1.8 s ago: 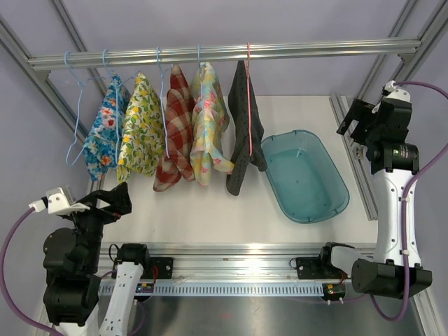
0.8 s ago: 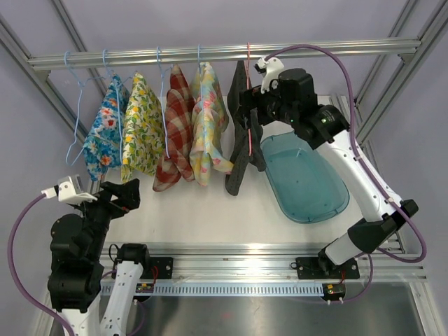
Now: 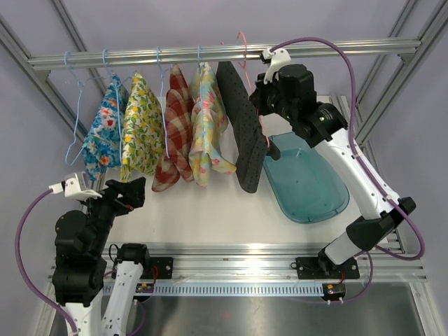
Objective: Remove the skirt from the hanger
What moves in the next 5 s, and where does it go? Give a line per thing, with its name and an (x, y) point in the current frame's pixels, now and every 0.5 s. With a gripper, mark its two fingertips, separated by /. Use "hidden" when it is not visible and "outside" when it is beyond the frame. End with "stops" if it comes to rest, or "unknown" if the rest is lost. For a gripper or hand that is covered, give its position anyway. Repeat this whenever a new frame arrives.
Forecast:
dark grey dotted skirt: (246, 128) (257, 155) (262, 172) (264, 172) (267, 172) (260, 179) (230, 198) (225, 211) (233, 210) stops
pink wire hanger: (247, 90) (258, 116) (263, 132) (266, 132) (270, 134) (272, 142) (278, 144) (279, 138) (277, 114) (273, 95) (266, 92)
robot's left gripper: (120, 184)/(143, 177) (136, 168)/(158, 170) (156, 157)/(175, 165) (236, 171)/(257, 191) (277, 195)/(289, 209) (269, 195)/(269, 195) (212, 170)/(212, 170) (248, 182)/(249, 182) (248, 174)/(264, 188) (235, 183)/(254, 203) (228, 180)/(247, 201)
robot's right gripper: (252, 97)/(252, 97) (268, 116)/(268, 116) (269, 140)/(269, 140) (273, 137)/(273, 137) (276, 139)/(276, 139) (279, 147)/(279, 147) (288, 147)/(288, 147) (288, 143)/(288, 143) (291, 120)/(291, 120) (284, 98)/(284, 98) (272, 98)/(272, 98)

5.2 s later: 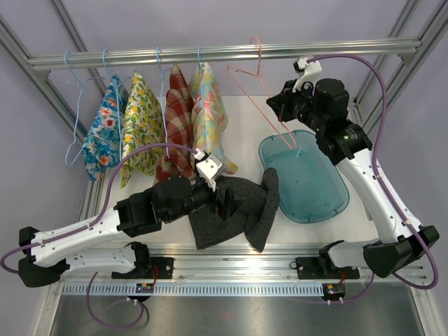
dark grey dotted skirt: (236, 210) (236, 210) (236, 210) (236, 210) (238, 208) (247, 195) (267, 178) (286, 164) (309, 141) (304, 161) (295, 178)
pink wire hanger: (262, 94) (252, 97) (246, 98) stops
robot's left gripper: (225, 178)/(245, 199) (221, 177)/(242, 197) (211, 174)/(233, 194) (206, 174)/(228, 193) (207, 175)/(229, 194) (204, 174)/(225, 193) (196, 171)/(218, 190) (195, 170)/(217, 190) (195, 169)/(217, 189) (190, 160)/(215, 177) (182, 128)/(212, 134)
robot's right gripper: (269, 100)/(269, 100) (258, 111)/(272, 105) (267, 158)/(282, 135) (265, 192)/(283, 186) (261, 195)/(275, 196) (269, 163)/(269, 163) (286, 143)/(286, 143) (303, 123)/(303, 123) (333, 93)/(333, 93) (306, 128)/(306, 128) (289, 173)/(289, 173)

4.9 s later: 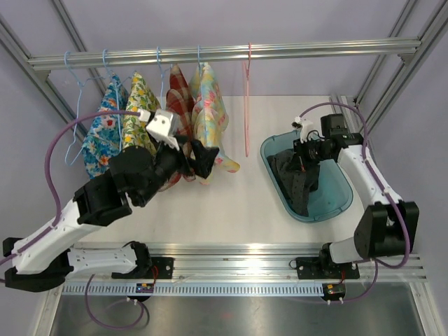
pastel floral skirt: (210, 127) (210, 127) (212, 131) (215, 135) (210, 135) (205, 142) (200, 169) (200, 184) (200, 178) (206, 178) (216, 177)
blue wire hanger: (203, 101) (203, 101) (207, 100) (212, 100) (208, 95) (203, 101) (195, 132) (200, 147) (199, 140) (196, 148) (194, 160)
robot's left gripper: (187, 137)/(217, 147) (180, 114)/(204, 110) (204, 108)/(209, 108) (211, 103)/(211, 103) (202, 97)/(202, 97) (201, 105)/(201, 105) (191, 134)/(191, 134) (199, 147)/(199, 147) (198, 139)/(198, 139) (196, 141)/(196, 141) (189, 162)/(189, 162)
robot's right gripper: (288, 169)/(288, 169) (292, 173)/(307, 166) (296, 167)/(312, 156) (293, 164)/(309, 153) (292, 164)/(306, 151) (292, 169)/(301, 150) (267, 204)/(262, 177) (225, 226)/(222, 197) (200, 214)/(204, 195) (200, 200)/(200, 200) (233, 168)/(233, 168)

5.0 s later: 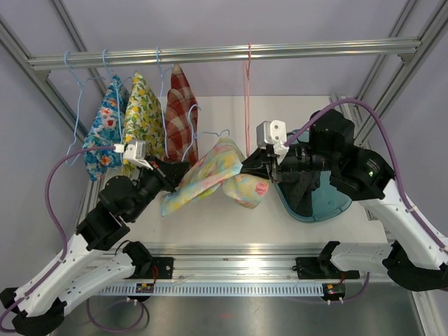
pastel floral skirt: (217, 176) (230, 175) (250, 175) (258, 184) (262, 194) (235, 198) (233, 203) (239, 206) stops
blue wire hanger: (194, 160) (193, 162) (193, 162) (192, 163) (192, 163) (192, 150) (198, 137) (208, 116) (216, 104) (223, 99) (236, 99)
robot's left gripper: (188, 162)/(188, 162) (187, 163)/(187, 163) (189, 163)/(189, 163) (190, 163)/(190, 163) (191, 163)/(191, 163) (188, 152)/(188, 152) (194, 140)/(194, 140) (203, 121)/(203, 121) (213, 100)/(213, 100) (223, 101)/(223, 101) (213, 102)/(236, 101)
robot's right gripper: (234, 168)/(234, 168) (251, 144)/(251, 144) (266, 129)/(266, 129) (265, 125)/(265, 125) (257, 139)/(257, 139) (244, 167)/(244, 167) (248, 194)/(249, 175) (258, 195)/(262, 167) (263, 195)/(268, 169) (263, 198)/(268, 172) (262, 200)/(266, 174)

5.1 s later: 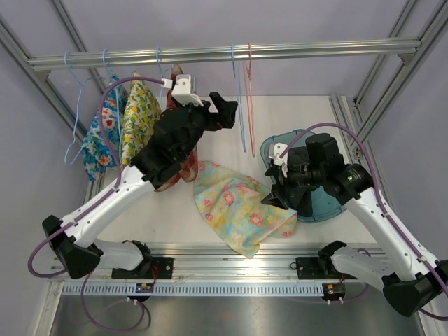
pastel floral skirt: (242, 207) (242, 207) (242, 207) (247, 204) (276, 183) (297, 158) (303, 152) (304, 165) stops
robot's left gripper: (210, 102)/(235, 101) (181, 126)/(207, 134) (175, 155)/(199, 162) (174, 157)/(198, 163) (169, 156)/(194, 163) (167, 154)/(192, 162) (164, 152)/(189, 162) (164, 147)/(190, 157) (167, 143)/(193, 153) (163, 127)/(192, 134) (144, 109)/(174, 102)
robot's right gripper: (262, 201)/(265, 175) (266, 210)/(265, 185) (267, 220)/(266, 199) (268, 204)/(268, 204) (297, 168)/(297, 168) (322, 128)/(322, 128) (332, 131)/(332, 131) (300, 161)/(300, 161) (287, 180)/(292, 180) (295, 164)/(310, 155) (294, 167)/(309, 155)

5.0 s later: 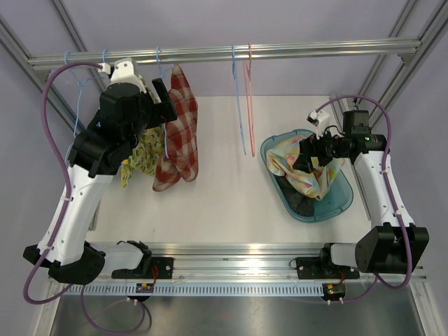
red plaid skirt: (178, 133) (179, 132) (179, 133) (174, 139) (176, 139) (178, 165) (176, 185) (184, 183) (179, 180) (190, 180) (205, 171)
blue wire hanger: (165, 102) (167, 102) (169, 100) (168, 96) (167, 100) (166, 131) (170, 146) (173, 146) (171, 146) (173, 159) (175, 163)
robot's left gripper: (144, 110)/(173, 102) (162, 110)/(170, 109) (171, 107)/(171, 107) (168, 95)/(168, 95) (170, 102)/(170, 102) (168, 131)/(169, 131) (179, 145)/(179, 145) (180, 144)/(180, 144) (179, 143)/(180, 143) (178, 162)/(178, 162) (172, 166)/(172, 166)
robot's right gripper: (293, 166)/(309, 155) (291, 165)/(305, 153) (290, 165)/(302, 151) (291, 161)/(304, 146) (292, 157)/(303, 139) (271, 179)/(272, 153) (219, 208)/(214, 179) (182, 216)/(185, 190) (178, 204)/(178, 203) (200, 168)/(200, 168) (239, 154)/(239, 154)

